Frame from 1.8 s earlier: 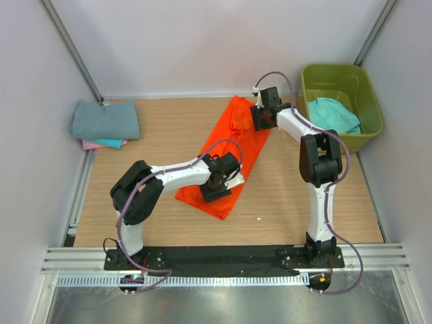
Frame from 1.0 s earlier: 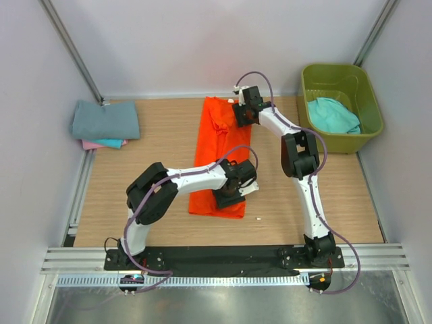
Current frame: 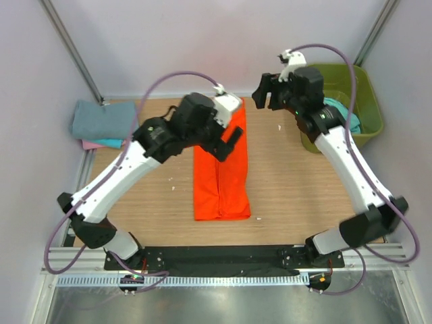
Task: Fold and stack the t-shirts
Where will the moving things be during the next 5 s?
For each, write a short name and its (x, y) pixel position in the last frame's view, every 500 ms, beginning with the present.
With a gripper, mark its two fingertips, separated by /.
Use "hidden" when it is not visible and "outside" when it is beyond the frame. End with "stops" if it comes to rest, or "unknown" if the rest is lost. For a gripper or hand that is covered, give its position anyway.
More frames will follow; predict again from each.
orange t-shirt: (221, 161) (221, 161) (221, 161) (221, 161) (221, 161) (220, 150) (220, 138) stops
robot's left gripper: (212, 131)/(233, 150) (173, 201)/(188, 193) (176, 217)/(188, 207) (183, 215)/(192, 208) (196, 213)/(200, 210) (198, 204)/(198, 204) (195, 163)/(195, 163) (201, 141)/(201, 141) (183, 148)/(192, 141) (183, 170)/(193, 161) (193, 170)/(200, 164)
robot's right gripper: (254, 97)/(272, 95) (253, 184)/(267, 191) (247, 207)/(259, 215) (242, 208)/(252, 215) (243, 208)/(251, 215) (247, 201)/(247, 201) (247, 165)/(247, 165) (242, 139)/(243, 139) (247, 136)/(258, 141) (247, 164)/(255, 170) (243, 167)/(250, 172)

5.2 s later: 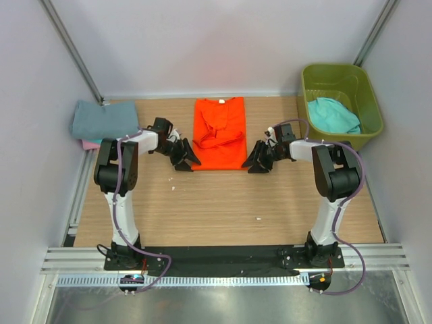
orange t-shirt: (219, 135) (220, 133) (223, 134) (227, 142) (228, 138) (228, 124) (228, 124) (230, 125) (220, 128) (190, 130) (162, 123)
robot's left gripper: (194, 170)/(200, 164) (198, 167)/(198, 167) (197, 154)/(197, 154) (197, 165)/(197, 165) (206, 127)/(206, 127) (194, 106)/(207, 101) (197, 125)/(207, 118) (208, 126)/(213, 120) (217, 131)/(217, 130) (178, 121)/(178, 121) (148, 111)/(148, 111)
robot's right gripper: (242, 167)/(248, 172) (245, 166)/(245, 166) (249, 151)/(249, 151) (253, 166)/(253, 167) (252, 140)/(252, 140) (246, 111)/(256, 117) (239, 119)/(247, 125) (237, 125)/(246, 130) (238, 124)/(247, 129) (263, 108)/(282, 109) (270, 147)/(290, 147)

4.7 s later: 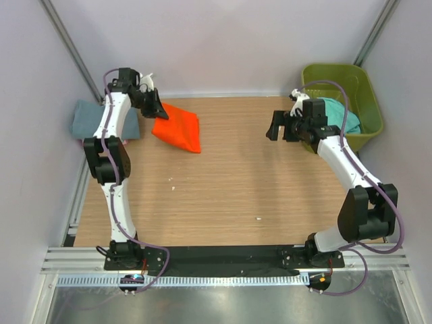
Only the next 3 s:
orange t-shirt: (178, 128) (150, 120) (132, 113) (122, 107) (114, 109) (108, 114) (108, 114)
robot's left gripper: (167, 118)/(167, 117) (137, 105)/(137, 105) (126, 101)/(126, 101) (109, 98)/(110, 98) (97, 97)/(97, 97) (87, 79)/(111, 85) (137, 96)/(162, 99)
robot's right gripper: (268, 135)/(288, 135) (273, 147)/(293, 148) (274, 151)/(293, 154) (277, 152)/(296, 156) (280, 153)/(297, 159) (284, 155)/(302, 162) (291, 134)/(310, 139)

